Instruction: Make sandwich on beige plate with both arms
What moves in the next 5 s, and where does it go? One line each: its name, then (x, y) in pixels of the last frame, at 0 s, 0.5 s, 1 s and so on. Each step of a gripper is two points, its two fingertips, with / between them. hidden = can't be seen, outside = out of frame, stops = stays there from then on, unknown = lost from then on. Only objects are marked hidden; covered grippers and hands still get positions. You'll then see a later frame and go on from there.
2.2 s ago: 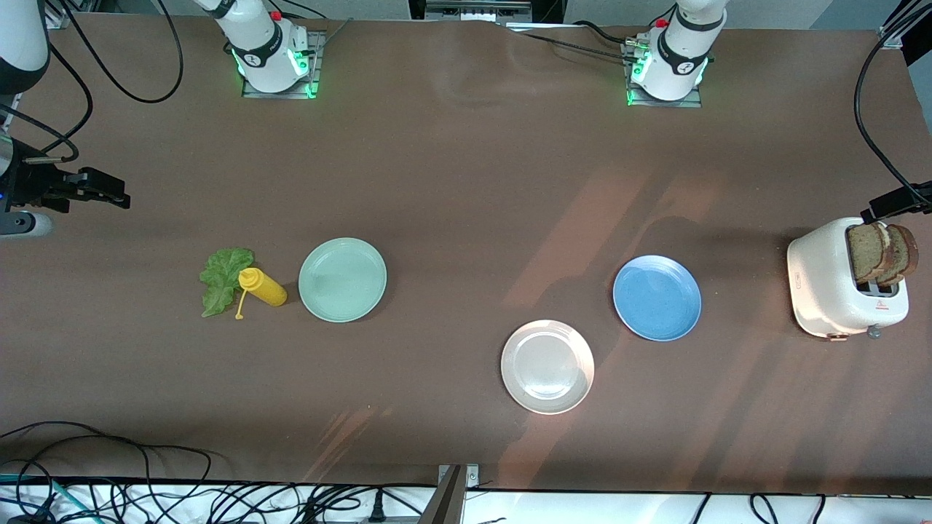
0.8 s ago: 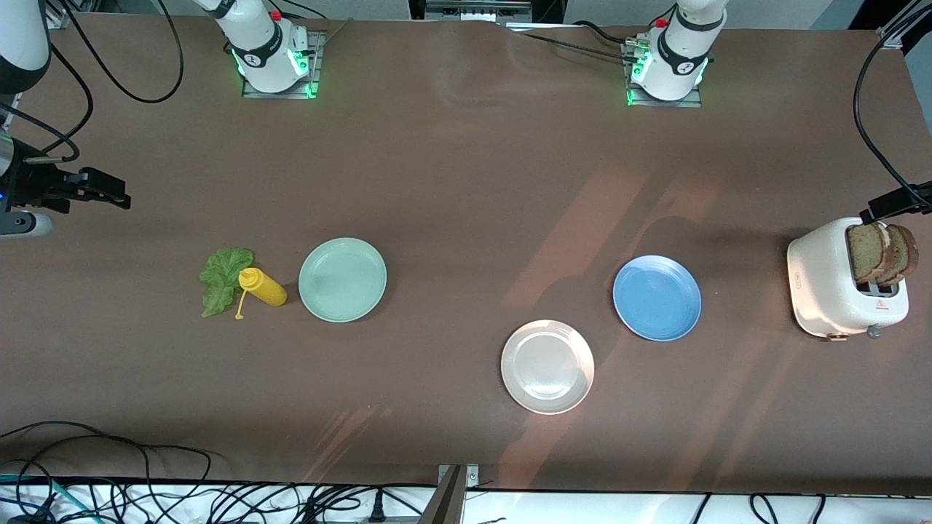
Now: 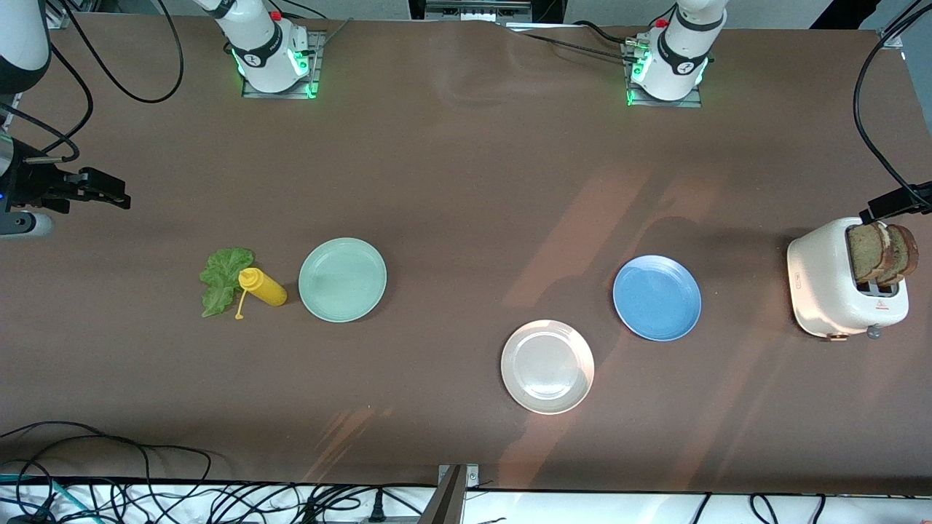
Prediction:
robot's left gripper: (864, 218)/(919, 209) (864, 218)/(918, 209) (864, 218)/(918, 209) (864, 218)/(918, 209) (864, 218)/(918, 209) (854, 219)/(907, 211) (846, 220)/(900, 212) (847, 220)/(900, 211) (854, 219)/(907, 210) (872, 228)/(926, 221) (866, 249)/(917, 248)

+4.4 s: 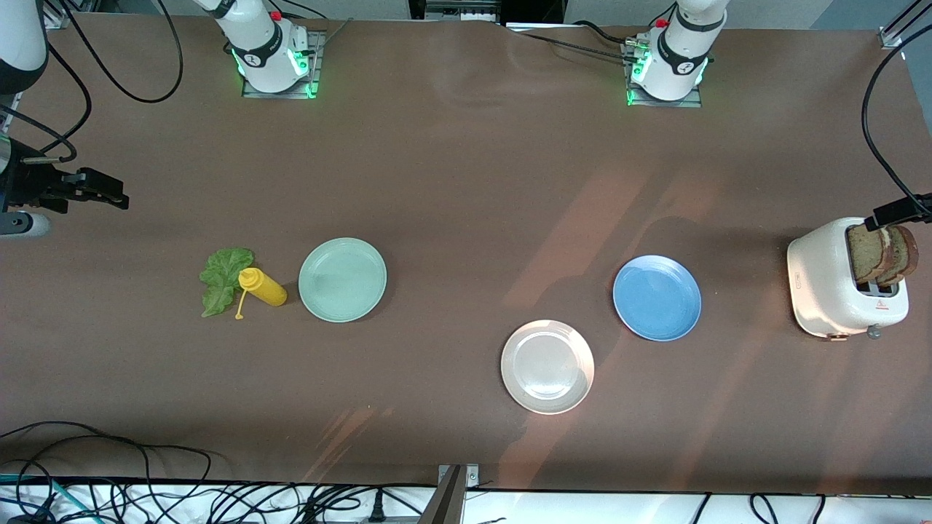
bread slice: (865, 253) (865, 253) (865, 253) (865, 253) (869, 254) (831, 265) (761, 283) (681, 327) (633, 347) (597, 355) (560, 364)
robot's left gripper: (868, 224)/(922, 216) (870, 247)/(922, 245) (850, 252)/(897, 253) (849, 250)/(889, 252) (866, 249)/(874, 250) (891, 249)/(897, 249) (779, 271)/(783, 269) (686, 320)/(689, 317) (631, 357)/(633, 354) (596, 370)/(598, 367) (554, 359)/(557, 357)

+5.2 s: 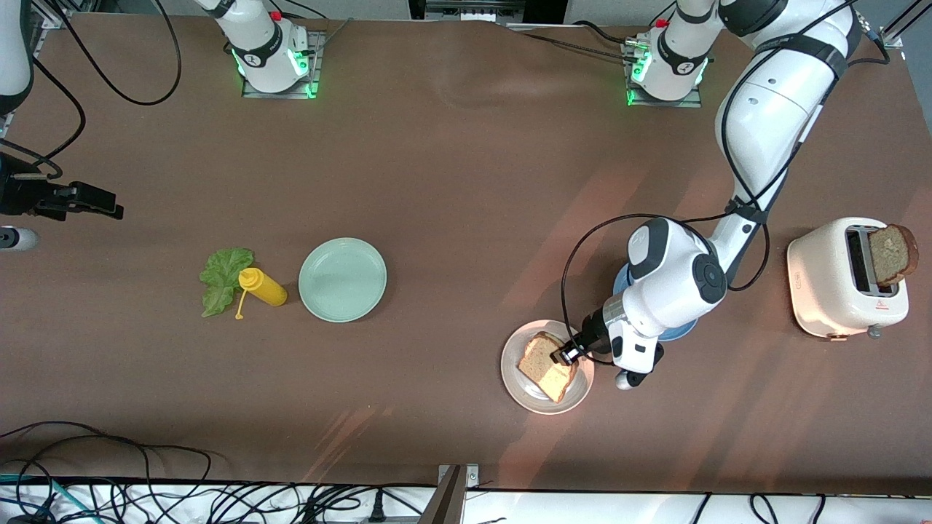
bread slice: (548, 367) (541, 364) (534, 360) stops
robot's left gripper: (552, 358)/(555, 356) (545, 355)/(548, 352) (536, 346)/(539, 344) (532, 347)/(543, 339) (546, 348)/(573, 327) (588, 341)/(617, 319) (695, 337)/(730, 316) (785, 309)/(828, 293) (827, 282)/(877, 269) (850, 272)/(901, 259) (852, 271)/(903, 257)
robot's right gripper: (66, 215)/(119, 214) (67, 216)/(119, 214) (67, 216)/(119, 214) (74, 220)/(125, 218) (82, 224)/(132, 222) (94, 233)/(142, 230) (110, 244)/(155, 238) (121, 266)/(165, 261) (150, 296)/(191, 290) (177, 295)/(215, 289) (185, 287)/(222, 281)

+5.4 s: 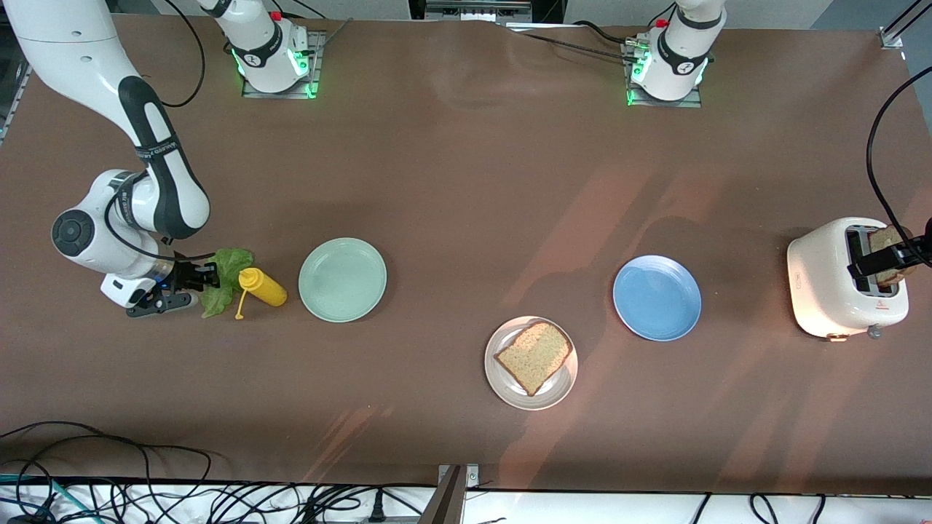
green lettuce leaf: (226, 279) (221, 277) (209, 260) (207, 236) (288, 247) (404, 292) (483, 320) (510, 337) (521, 341) stops
robot's right gripper: (199, 287)/(216, 284) (205, 284)/(206, 284) (193, 264)/(194, 263) (179, 238)/(181, 237) (271, 247)/(272, 246) (391, 293)/(392, 293) (470, 326)/(471, 326) (500, 337)/(501, 338) (507, 341)/(508, 341) stops

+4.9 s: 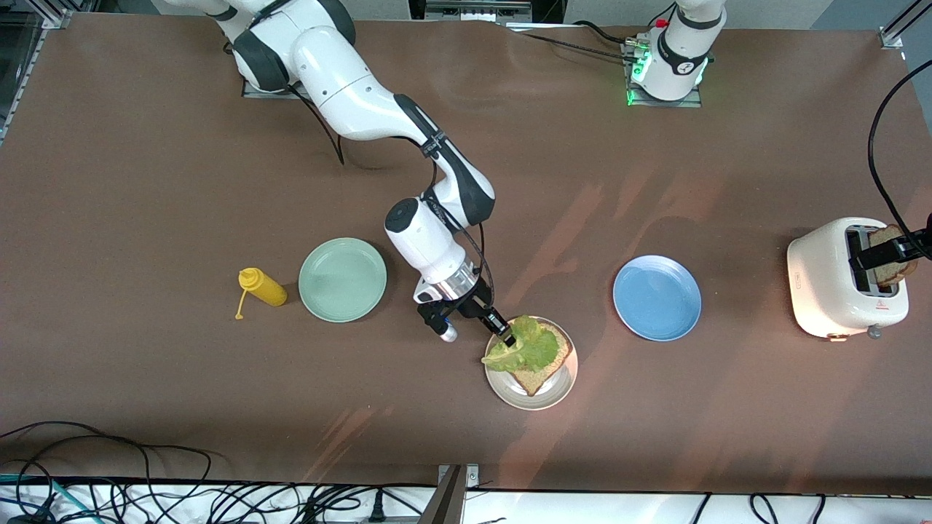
robot's left gripper: (853, 265)/(905, 250) (852, 264)/(904, 250) (852, 264)/(904, 250) (852, 264)/(903, 250) (864, 260)/(918, 249) (900, 252)/outside (904, 249)/outside (884, 256)/outside (883, 259)/(930, 256) stops
robot's right gripper: (510, 343)/(511, 344) (507, 345)/(510, 347) (498, 337)/(518, 349) (505, 329)/(530, 343) (484, 315)/(512, 329) (412, 282)/(445, 291) (304, 249)/(344, 250) (236, 246)/(276, 234) (201, 262)/(234, 234) (199, 283)/(217, 247) (224, 294)/(229, 256)

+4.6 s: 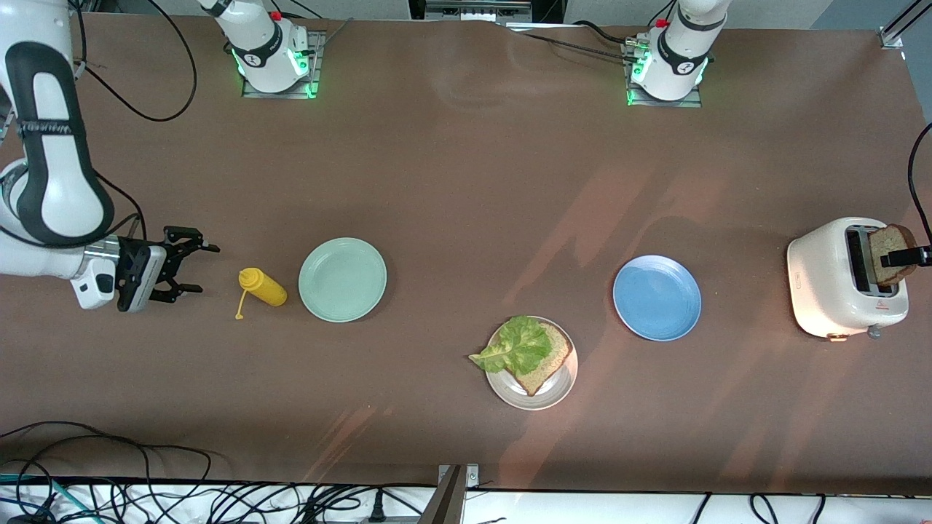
yellow mustard bottle: (264, 287) (264, 287) (264, 287) (269, 284) (277, 280) (277, 284) (290, 286) (343, 280) (388, 272) (416, 275) (426, 292)
robot's right gripper: (201, 287)/(217, 250) (231, 297)/(235, 258) (254, 299)/(255, 261) (272, 300)/(272, 265) (283, 292)/(283, 278) (278, 295)/(278, 284) (280, 281)/(282, 273) (326, 272)/(330, 264) (367, 258)/(372, 250) (383, 258)/(388, 251) (392, 263)/(397, 256)

